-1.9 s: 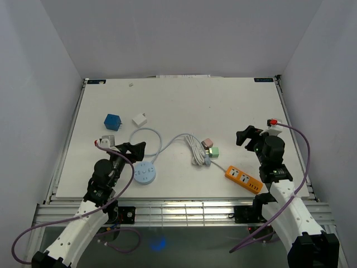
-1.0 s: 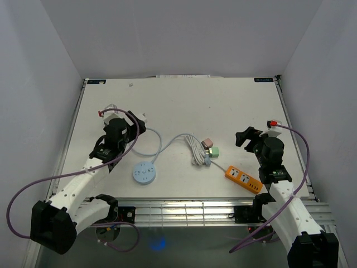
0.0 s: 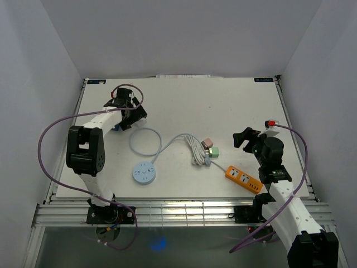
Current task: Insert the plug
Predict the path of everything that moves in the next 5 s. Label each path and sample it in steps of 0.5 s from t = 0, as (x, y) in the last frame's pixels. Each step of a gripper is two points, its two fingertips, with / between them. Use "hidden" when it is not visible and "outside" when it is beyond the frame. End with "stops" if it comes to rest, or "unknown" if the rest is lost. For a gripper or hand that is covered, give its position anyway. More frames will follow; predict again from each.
white plug adapter: (139, 120) (139, 120) (139, 121) (141, 117) (159, 121) (176, 126) (180, 128) (181, 127) (183, 127) (188, 122) (185, 120)
robot's left gripper: (130, 126)/(144, 117) (130, 124)/(144, 116) (133, 122)/(142, 116) (135, 118)/(144, 112) (157, 123)/(166, 119) (171, 123)/(180, 120) (176, 125)/(184, 121) (178, 124)/(185, 119) (177, 125)/(189, 117) (169, 122)/(178, 117) (175, 119)/(179, 120)
robot's right gripper: (235, 134)/(250, 137) (234, 134)/(249, 138) (234, 135)/(249, 138) (227, 136)/(242, 138) (199, 136)/(210, 133) (182, 134)/(192, 130) (179, 128)/(188, 125) (180, 125)/(186, 123) (182, 128)/(186, 126) (189, 124)/(192, 123) (186, 121)/(187, 120)

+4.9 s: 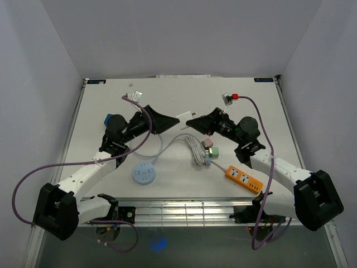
white plug adapter: (185, 120) (185, 120) (180, 120) (168, 120) (157, 120) (144, 121) (133, 124) (132, 124) (135, 126) (152, 131) (167, 137)
round light blue power strip: (144, 173) (144, 173) (144, 173) (144, 173) (144, 173) (144, 173) (144, 173) (144, 173) (155, 171) (178, 168) (186, 163)
robot's left gripper: (175, 119)/(179, 119) (178, 118)/(180, 118) (180, 117)/(181, 118) (181, 121)/(182, 121) (160, 111)/(164, 110) (135, 123)/(141, 121) (126, 123)/(133, 121) (125, 123)/(132, 121) (126, 124)/(134, 122) (150, 129)/(156, 129) (161, 130)/(166, 132)
robot's right gripper: (187, 121)/(188, 120) (185, 121)/(185, 120) (185, 120)/(185, 119) (186, 123)/(186, 121) (184, 128)/(187, 125) (164, 149)/(174, 146) (158, 157)/(170, 157) (155, 149)/(166, 151) (163, 150)/(164, 151) (192, 146)/(193, 146) (191, 133)/(193, 133)

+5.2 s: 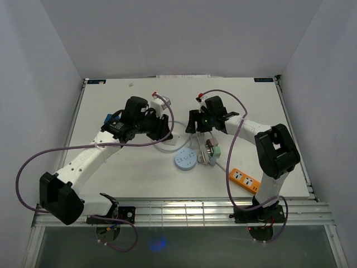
white plug adapter: (171, 139) (177, 148) (176, 152) (175, 155) (176, 159) (176, 159) (176, 156) (176, 157) (176, 157) stops
robot's left gripper: (168, 133)/(173, 136) (176, 142)/(180, 147) (178, 145)/(181, 151) (178, 150)/(181, 156) (178, 153)/(182, 159) (178, 152)/(181, 158) (177, 150)/(181, 156) (177, 151)/(180, 157) (178, 152)/(181, 158) stops
robot's right gripper: (186, 131)/(196, 130) (193, 127)/(204, 127) (201, 131)/(211, 132) (202, 133)/(212, 134) (201, 134)/(211, 135) stops

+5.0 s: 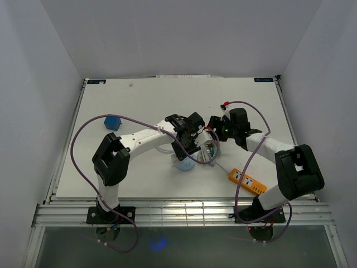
white plug adapter: (177, 160) (177, 160) (177, 161) (178, 162) (178, 162) (178, 161) (178, 161) (175, 162) (172, 164) (165, 167) (162, 168)
round light blue power strip: (185, 160) (185, 160) (185, 161) (186, 162) (186, 162) (186, 161) (186, 161) (183, 162) (180, 163) (173, 167) (170, 169)
orange power strip: (247, 182) (247, 182) (247, 182) (247, 182) (247, 182) (247, 182) (247, 182) (246, 182) (245, 182) (242, 184) (240, 185)
robot's left gripper: (179, 154)/(182, 160) (180, 154)/(182, 160) (180, 156)/(183, 162) (181, 157)/(184, 163) (175, 145)/(183, 161) (173, 129)/(186, 145) (172, 144)/(188, 154) (171, 150)/(186, 159) (169, 156)/(183, 165) (165, 156)/(179, 164) (154, 149)/(169, 154)
robot's right gripper: (200, 135)/(209, 136) (200, 136)/(209, 137) (200, 136)/(209, 137) (200, 135)/(209, 137) (200, 135)/(210, 137) (205, 134)/(215, 136) (209, 143)/(220, 143) (209, 144)/(210, 144) (197, 146)/(198, 146) (189, 154)/(189, 154) (180, 141)/(180, 141)

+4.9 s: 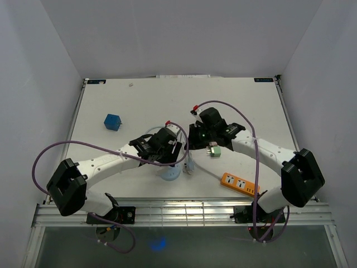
white plug adapter: (162, 169) (161, 167) (161, 167) (161, 167) (161, 167) (158, 153) (154, 131) stops
round light blue power strip: (170, 169) (169, 167) (169, 167) (169, 167) (168, 167) (165, 153) (161, 132) stops
robot's left gripper: (160, 154)/(174, 160) (156, 131)/(170, 133) (153, 135)/(166, 134) (157, 131)/(169, 128) (161, 126)/(167, 124) (170, 116)/(170, 116) (154, 96)/(159, 95) (143, 84)/(159, 81) (116, 100)/(132, 91) (94, 122)/(103, 107) (102, 128)/(108, 113)
robot's right gripper: (185, 148)/(185, 148) (173, 118)/(173, 118) (168, 122)/(174, 122) (181, 129)/(191, 130) (187, 126)/(198, 127) (193, 130)/(203, 131) (195, 132)/(206, 133) (196, 132)/(206, 133) (196, 132)/(207, 133) (196, 135)/(207, 136) (196, 136)/(207, 136)

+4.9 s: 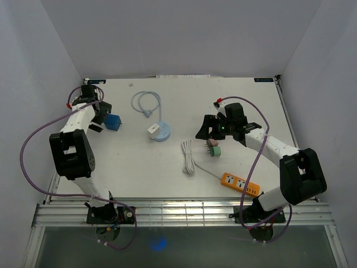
blue cube adapter: (113, 122) (113, 122) (113, 123) (111, 119) (107, 116) (100, 110) (110, 106) (144, 113) (162, 126) (174, 140) (178, 149)
orange power strip: (240, 185) (240, 185) (240, 185) (240, 185) (233, 183) (206, 178) (197, 177) stops
robot's left gripper: (101, 129)/(108, 113) (105, 127)/(112, 112) (107, 127)/(113, 116) (108, 122)/(115, 111) (99, 118)/(107, 105) (90, 113)/(100, 100) (95, 108)/(106, 97) (133, 111)/(144, 107) (163, 127)/(174, 130) (170, 134)/(181, 141) (174, 143)/(184, 155)
robot's right gripper: (196, 136)/(207, 136) (196, 136)/(207, 136) (198, 141)/(209, 141) (196, 156)/(209, 154) (184, 162)/(193, 160) (148, 164)/(154, 161) (149, 150)/(160, 142) (180, 146)/(191, 139) (183, 147)/(194, 137) (189, 137)/(202, 128) (189, 134)/(201, 126)

